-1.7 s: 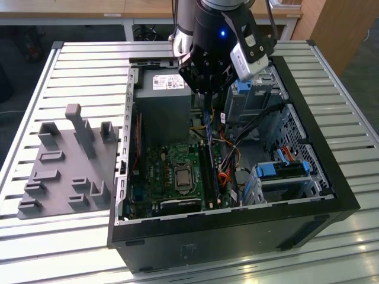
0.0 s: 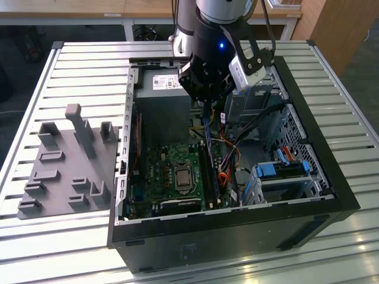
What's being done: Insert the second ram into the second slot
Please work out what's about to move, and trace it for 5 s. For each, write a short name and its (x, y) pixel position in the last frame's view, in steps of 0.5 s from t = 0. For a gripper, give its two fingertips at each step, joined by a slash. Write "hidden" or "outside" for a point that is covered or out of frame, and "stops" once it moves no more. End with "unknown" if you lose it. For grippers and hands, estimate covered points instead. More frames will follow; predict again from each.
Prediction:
RAM stick: (208, 133) (208, 135) (207, 137) (207, 138) (207, 139) (207, 140) (207, 140) (207, 141) stops
black robot gripper: (205, 127)/(208, 127) (205, 129)/(208, 129) (204, 131)/(208, 131) (204, 132)/(208, 132) (204, 133)/(208, 133) (204, 134)/(208, 134) (204, 134)/(208, 134) (204, 135)/(208, 135) stops

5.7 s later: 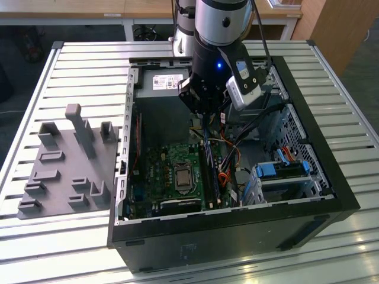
RAM stick: (207, 144) (207, 144) (206, 145) (206, 146) (206, 147) (206, 148) (206, 149) (206, 150) (206, 152) (205, 154) (205, 155)
black robot gripper: (204, 138)/(207, 138) (204, 139)/(207, 139) (203, 139)/(207, 139) (203, 140)/(207, 140) (203, 141)/(207, 141) (204, 142)/(207, 142) (204, 143)/(207, 143) (204, 144)/(207, 144) (203, 146)/(207, 146) (203, 148)/(207, 148) (203, 149)/(206, 149)

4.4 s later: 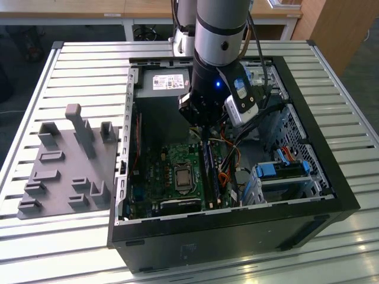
black robot gripper: (203, 148)/(207, 148) (203, 149)/(206, 149) (203, 150)/(206, 150) (203, 150)/(206, 150) (202, 151)/(206, 151) (202, 152)/(206, 152) (202, 152)/(205, 152) (202, 152)/(205, 152) (202, 153)/(205, 153) stops

